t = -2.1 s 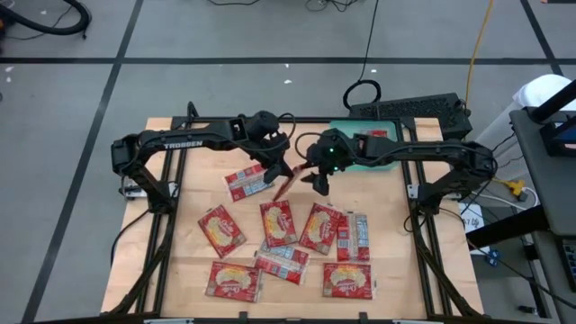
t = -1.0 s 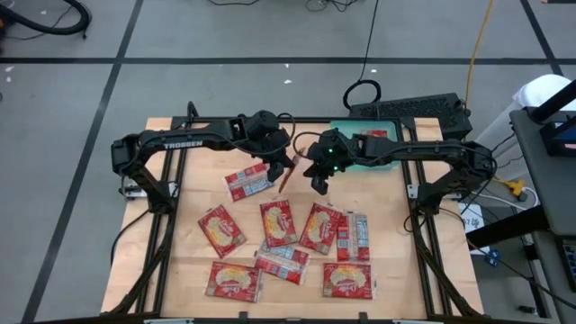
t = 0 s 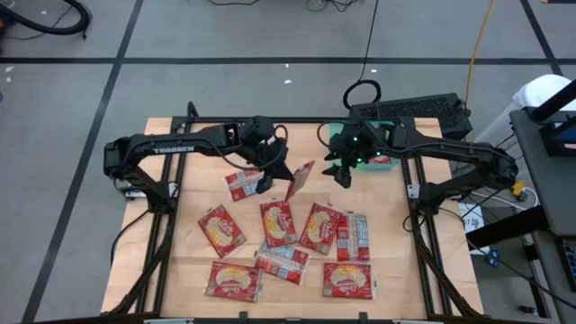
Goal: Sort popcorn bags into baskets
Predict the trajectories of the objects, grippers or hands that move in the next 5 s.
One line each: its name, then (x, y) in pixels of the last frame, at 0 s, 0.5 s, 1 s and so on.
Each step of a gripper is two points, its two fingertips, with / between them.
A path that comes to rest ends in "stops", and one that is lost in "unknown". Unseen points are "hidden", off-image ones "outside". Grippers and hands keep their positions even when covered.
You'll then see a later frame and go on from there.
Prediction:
red popcorn bag: (300, 180) (290, 176) (300, 175) (319, 174) (320, 169) (321, 169) (320, 166) (317, 160) (322, 139) (326, 126) (330, 124)
robot's left gripper: (294, 179)/(294, 179) (291, 174)/(291, 174) (290, 155)/(290, 157) (290, 145)/(293, 158) (308, 144)/(310, 156) (310, 149)/(310, 156) (315, 163)/(315, 171) (315, 155)/(315, 156) (313, 128)/(313, 128) (327, 123)/(327, 123) (329, 124)/(329, 125)
robot's right gripper: (322, 173)/(324, 160) (296, 171)/(296, 162) (305, 166)/(305, 166) (324, 163)/(324, 163) (327, 158)/(327, 158) (327, 159)/(327, 159) (326, 157)/(326, 157) (327, 152)/(327, 151) (341, 142)/(346, 139) (338, 139)/(343, 136) (337, 122)/(340, 120)

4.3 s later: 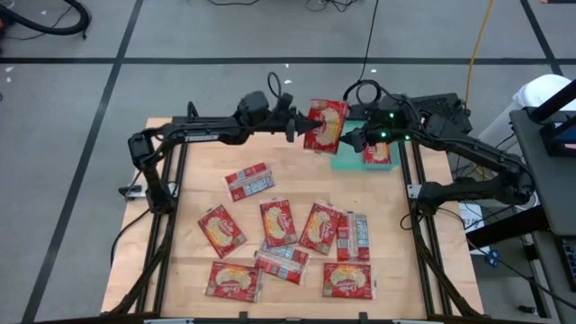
red popcorn bag: (325, 126) (328, 125) (332, 124) (341, 126) (349, 132) (349, 140) (348, 144) (345, 148) stops
robot's left gripper: (323, 124)/(323, 125) (329, 123)/(329, 124) (329, 123)/(329, 124) (309, 118)/(311, 119) (296, 128)/(299, 130) (299, 134)/(301, 137) stops
robot's right gripper: (338, 139)/(345, 135) (336, 132)/(341, 129) (338, 119)/(339, 119) (351, 119)/(352, 119) (351, 129)/(351, 129) (351, 132)/(351, 133) (348, 135)/(349, 135) (346, 142)/(347, 143) (342, 139)/(349, 140) (344, 143)/(351, 144) (347, 144)/(354, 144)

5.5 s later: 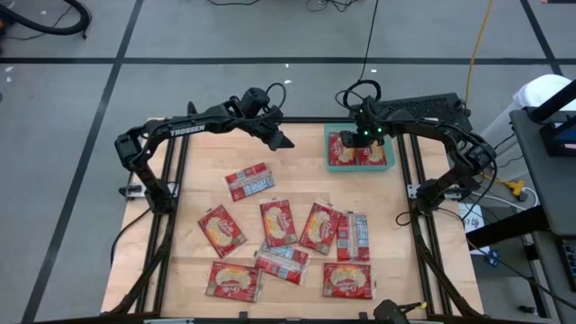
red popcorn bag: (248, 182) (248, 182) (248, 182) (248, 182) (248, 182) (255, 182) (265, 182) (269, 182) (277, 180) (284, 179) (287, 179)
robot's left gripper: (290, 143)/(293, 147) (288, 144)/(291, 147) (290, 141)/(294, 145) (273, 152)/(278, 155) (229, 175)/(238, 184) (229, 185)/(236, 196) (239, 175)/(244, 183) (242, 172)/(246, 186) (251, 179)/(252, 183) (263, 177)/(263, 177) (263, 170)/(263, 171)
robot's right gripper: (346, 146)/(350, 146) (350, 146)/(351, 146) (348, 149)/(348, 149) (346, 133)/(346, 133) (343, 137)/(343, 137) (338, 145)/(338, 145) (337, 147)/(337, 147) (334, 154)/(334, 154) (332, 157)/(332, 157) (325, 151)/(325, 151) (318, 143)/(318, 143)

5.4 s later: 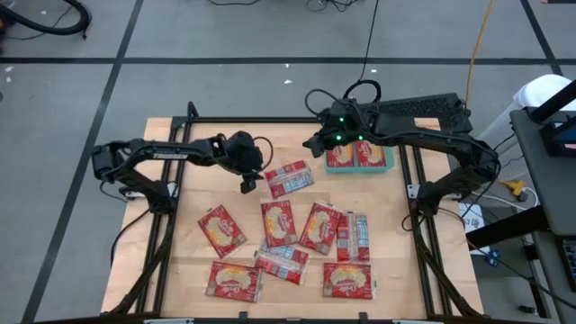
red popcorn bag: (289, 179) (289, 179) (289, 179) (291, 183) (286, 181) (281, 175) (278, 172) (294, 156) (316, 137) (317, 149) (314, 148)
robot's left gripper: (262, 171)/(263, 179) (263, 177)/(262, 189) (266, 166)/(266, 179) (274, 175)/(273, 181) (275, 166)/(275, 166) (275, 157)/(275, 157) (274, 155)/(274, 155) (267, 133)/(269, 137) (250, 113)/(256, 113) (267, 126)/(269, 121) (284, 142)/(286, 135)
robot's right gripper: (303, 144)/(303, 144) (313, 158)/(313, 158) (315, 159)/(315, 159) (315, 158)/(315, 158) (303, 145)/(303, 145) (295, 151)/(298, 145) (281, 173)/(280, 166) (286, 165)/(286, 165) (321, 142)/(321, 142) (328, 146)/(328, 145) (318, 144)/(317, 143)

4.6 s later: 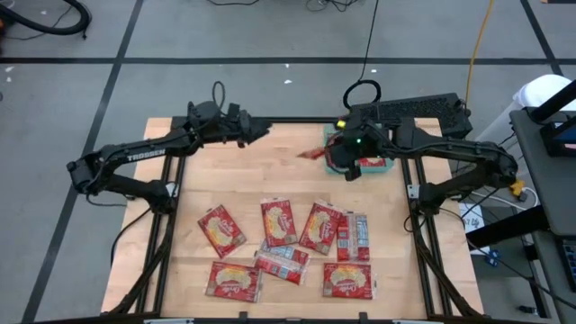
red popcorn bag: (318, 151) (313, 148) (310, 145) (305, 146) (300, 142) (287, 130) (277, 127) (281, 163) (280, 176) (278, 183) (280, 184)
robot's left gripper: (270, 132)/(272, 125) (286, 143)/(288, 136) (290, 152)/(291, 145) (293, 156)/(293, 151) (288, 144)/(288, 144) (265, 112)/(265, 112) (263, 134)/(263, 134) (268, 167)/(268, 167) (264, 177)/(264, 178) stops
robot's right gripper: (326, 149)/(326, 149) (317, 142)/(317, 141) (312, 145)/(311, 144) (309, 147)/(308, 146) (307, 148)/(306, 145) (319, 149)/(325, 143) (327, 139)/(330, 141) (316, 156)/(319, 160) (297, 148)/(299, 151) (291, 166)/(292, 163) (295, 173)/(296, 171)

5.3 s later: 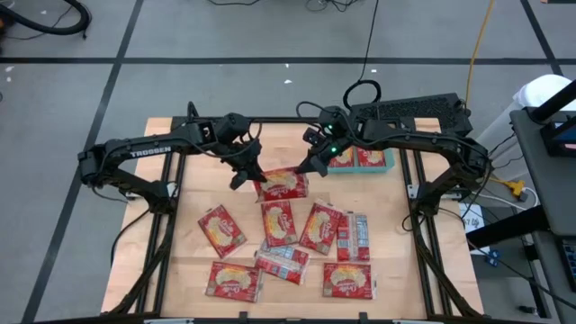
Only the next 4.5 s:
red popcorn bag: (281, 184) (292, 170) (309, 107) (316, 67) (311, 63) (305, 70) (299, 76) (297, 84) (307, 98) (314, 109)
robot's left gripper: (267, 179)/(266, 180) (262, 142)/(266, 153) (261, 102)/(264, 106) (281, 92)/(282, 95) (292, 87)/(289, 87) (297, 91)/(297, 91) (296, 93)/(296, 93) (291, 103)/(290, 103) (304, 126)/(304, 126) (305, 123)/(305, 123)
robot's right gripper: (295, 172)/(295, 172) (307, 159)/(307, 159) (332, 105)/(332, 105) (335, 82)/(335, 82) (330, 77)/(330, 77) (321, 90)/(321, 90) (320, 94)/(321, 94) (332, 99)/(333, 101) (326, 105)/(328, 106) (326, 107)/(326, 107)

